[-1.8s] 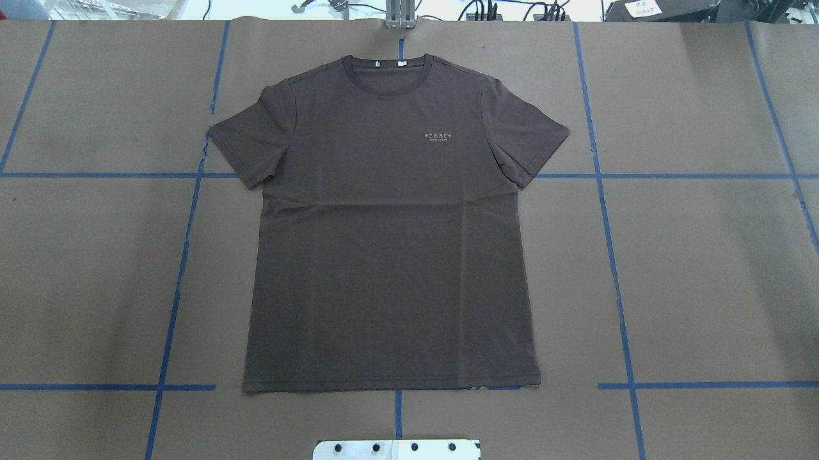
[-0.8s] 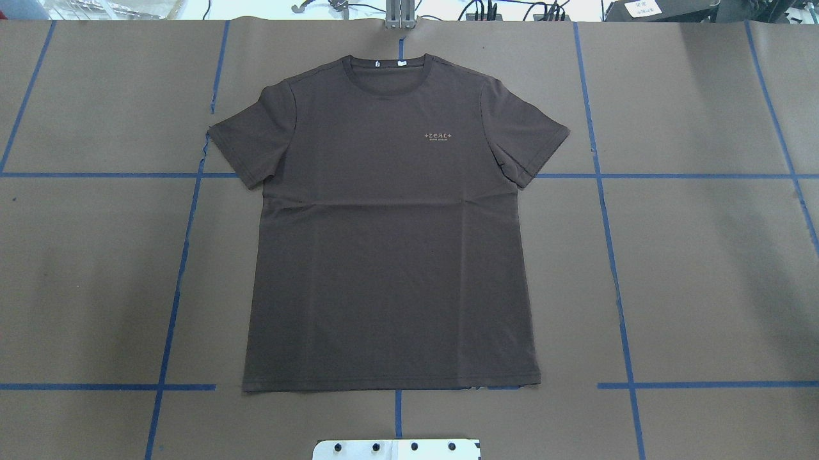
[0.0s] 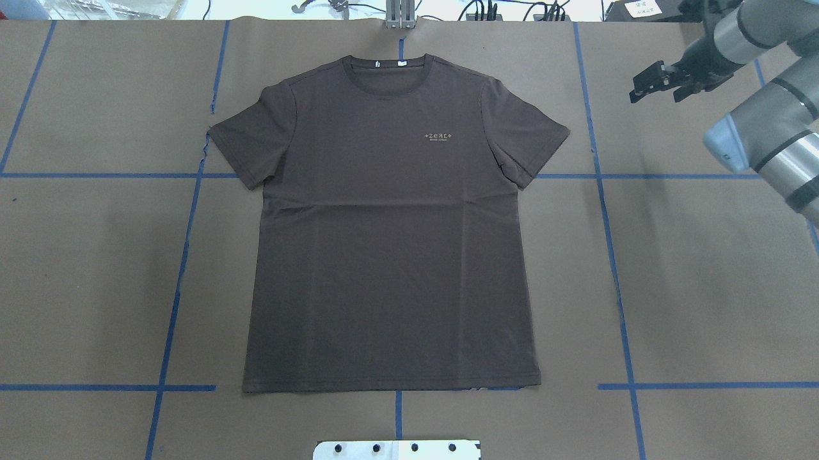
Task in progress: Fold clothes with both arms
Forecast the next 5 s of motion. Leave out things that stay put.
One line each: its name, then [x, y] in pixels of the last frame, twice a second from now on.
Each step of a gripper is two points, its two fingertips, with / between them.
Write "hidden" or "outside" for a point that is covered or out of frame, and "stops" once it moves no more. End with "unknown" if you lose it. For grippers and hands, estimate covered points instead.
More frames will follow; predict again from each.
robot's left gripper: outside outside outside outside outside outside outside outside outside [38, 48]/[85, 56] [162, 107]/[206, 101]
robot's right gripper: [631, 99]/[671, 98] [566, 108]/[607, 111] [552, 129]/[593, 134] [548, 133]/[584, 137] [549, 136]/[574, 138] [548, 130]/[553, 131] [511, 107]/[512, 107] [449, 113]/[450, 113] [428, 125]/[445, 124] [437, 106]/[481, 112] [498, 93]/[546, 97]

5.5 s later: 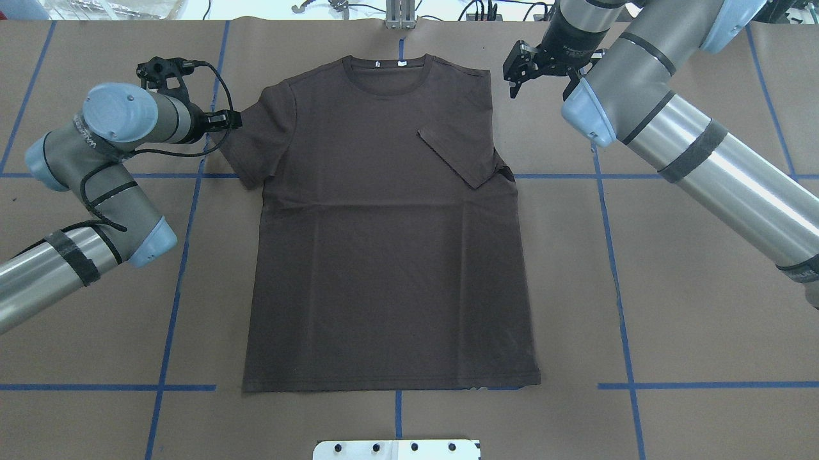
robot's left gripper: [193, 130]/[234, 124] [200, 137]/[237, 132] [209, 136]/[230, 133] [225, 132]/[226, 132] [261, 110]/[263, 110] [331, 113]/[332, 113] [340, 127]/[356, 122] [326, 142]/[368, 133] [273, 163]/[321, 161] stops
robot's right gripper: [514, 96]/[562, 100] [514, 96]/[562, 100] [514, 96]/[562, 100] [515, 97]/[563, 102] [517, 99]/[566, 103] [519, 100]/[567, 104] [520, 101]/[568, 106] [536, 141]/[581, 149] [524, 249]/[569, 258] [498, 332]/[545, 339] [513, 359]/[562, 364]

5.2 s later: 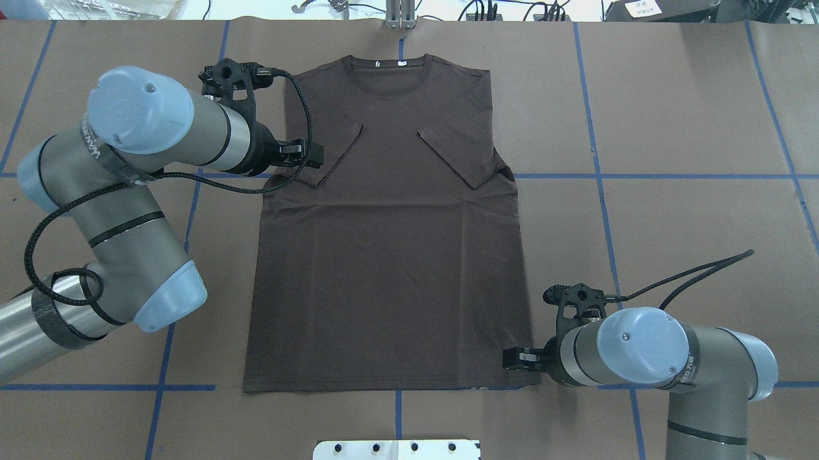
robot's left gripper: [267, 163]/[317, 162] [267, 164]/[316, 162] [265, 163]/[315, 162] [233, 200]/[282, 191] [218, 316]/[267, 299] [233, 380]/[280, 361] [234, 383]/[276, 366] [244, 379]/[269, 369] [258, 375]/[259, 374] [253, 382]/[254, 381] [234, 444]/[235, 443]
robot's right gripper: [513, 365]/[559, 370] [517, 372]/[549, 376] [532, 374]/[533, 375] [526, 370]/[528, 370] [519, 362]/[520, 362] [516, 358]/[518, 358] [516, 358]/[518, 358] [516, 357]/[518, 357] [516, 355]/[518, 355] [535, 370]/[537, 370] [570, 431]/[571, 431]

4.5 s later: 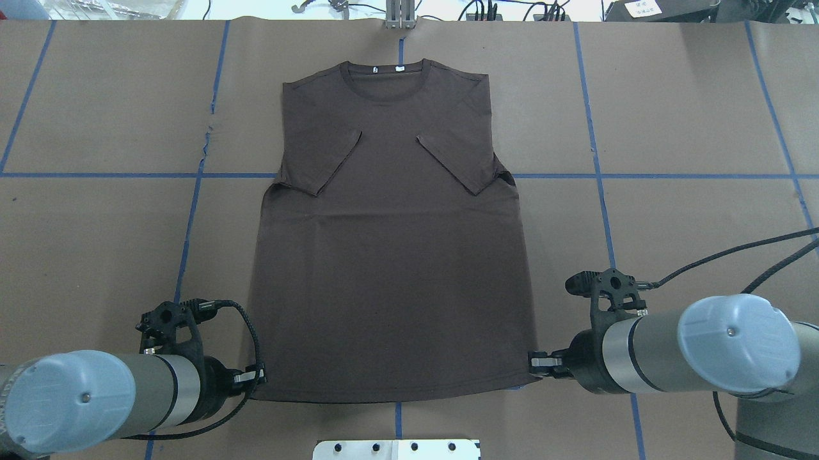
dark brown T-shirt: [390, 241] [392, 235] [393, 229] [395, 219] [393, 205] stops
robot's left gripper: [253, 382]/[254, 382] [234, 444]/[235, 443] [236, 360]/[238, 360] [246, 230]/[248, 230] [247, 156]/[249, 156] [249, 133]/[250, 133] [262, 126]/[263, 126] [260, 127]/[280, 125] [254, 130]/[302, 125] stops
robot's right gripper: [535, 370]/[537, 370] [570, 431]/[571, 431] [541, 332]/[543, 332] [543, 190]/[544, 190] [528, 127]/[529, 128] [515, 100]/[516, 100] [506, 99]/[507, 99] [499, 107]/[513, 109] [495, 165]/[537, 174] [508, 230]/[547, 238] [502, 246]/[535, 252]

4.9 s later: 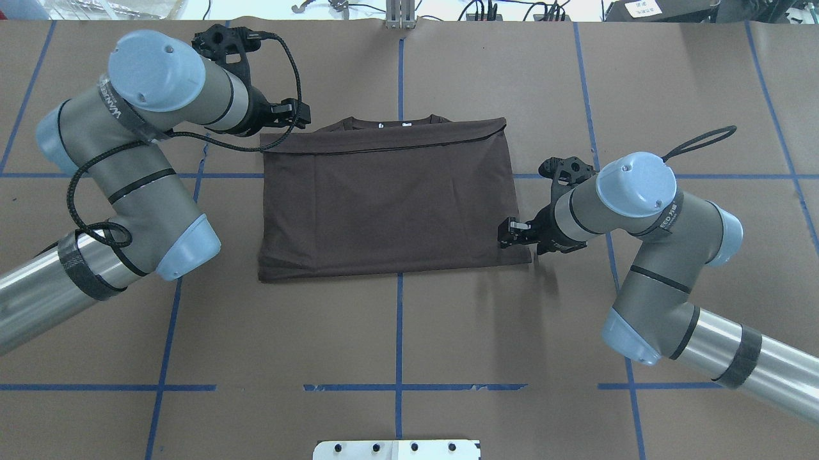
dark brown T-shirt: [393, 199] [398, 204] [425, 233] [449, 267] [474, 300] [490, 322] [490, 322] [490, 322] [487, 320] [457, 294] [428, 267]
robot's left gripper: [253, 128]/[301, 123] [251, 130]/[299, 125] [252, 131]/[300, 126] [253, 131]/[302, 126] [266, 177]/[313, 165] [294, 289]/[337, 265] [312, 334]/[350, 306] [327, 338]/[360, 313] [344, 327]/[344, 326] [324, 272]/[325, 272] [309, 151]/[310, 150]
robot's right gripper: [503, 245]/[536, 251] [517, 251]/[517, 251] [554, 320]/[554, 320] outside [560, 399]/[603, 400] [556, 294]/[603, 304] [554, 275]/[601, 286] [555, 273]/[602, 284] [556, 270]/[603, 282] stops

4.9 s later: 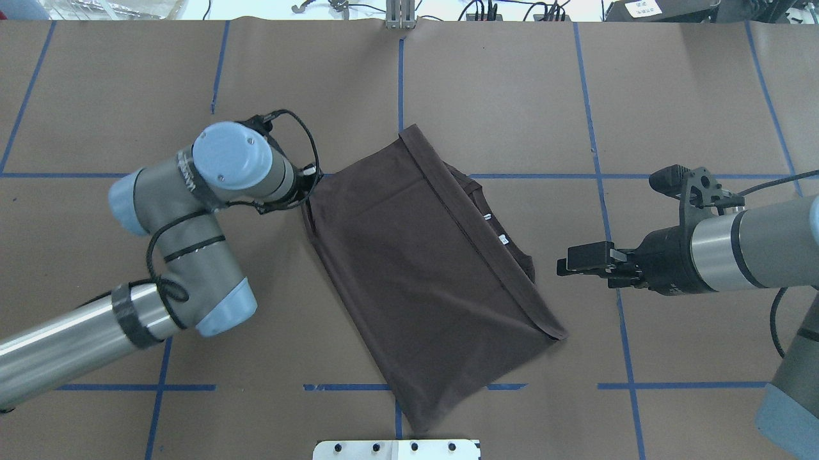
dark brown T-shirt: [433, 273] [408, 239] [386, 207] stops
robot's left gripper: [305, 172]/[306, 172] [331, 90]/[332, 89] [324, 87]/[346, 80] [300, 100]/[342, 90] [285, 140]/[334, 130] [281, 178]/[333, 170] [277, 184]/[328, 176] stops
robot's right gripper: [560, 268]/[607, 279] [559, 266]/[606, 278] [558, 266]/[604, 278] [533, 252]/[582, 264] [473, 257]/[525, 263] [439, 297]/[489, 298] [441, 307]/[490, 308] [450, 310]/[498, 311] [456, 313]/[505, 314] [481, 314]/[530, 314] [487, 307]/[538, 304]

